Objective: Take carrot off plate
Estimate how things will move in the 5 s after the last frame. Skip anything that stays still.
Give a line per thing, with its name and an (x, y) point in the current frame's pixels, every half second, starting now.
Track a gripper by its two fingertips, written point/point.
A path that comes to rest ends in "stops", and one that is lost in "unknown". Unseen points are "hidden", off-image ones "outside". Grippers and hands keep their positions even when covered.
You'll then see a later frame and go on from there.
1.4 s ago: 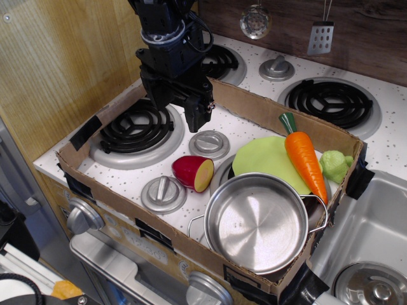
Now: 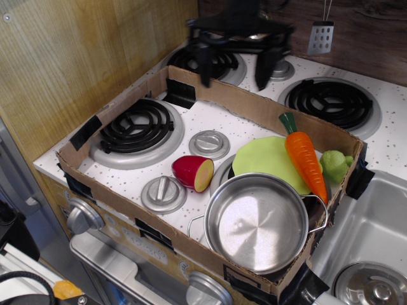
orange toy carrot: (305, 159) (305, 159) (305, 159) (305, 159) (305, 159) (305, 159) (306, 158) (312, 156) (279, 112) (252, 90) (245, 89)
light green plate: (274, 166) (274, 166) (274, 166) (274, 166) (274, 166) (272, 167) (269, 168) stops
black robot gripper: (205, 86)/(261, 88) (246, 103)/(300, 103) (256, 115)/(308, 114) (261, 129)/(311, 128) (267, 143)/(315, 141) (271, 148)/(314, 146) (274, 147)/(309, 144) (281, 145)/(311, 140) (250, 107)/(278, 100) (220, 90)/(245, 79) (208, 91)/(230, 78)

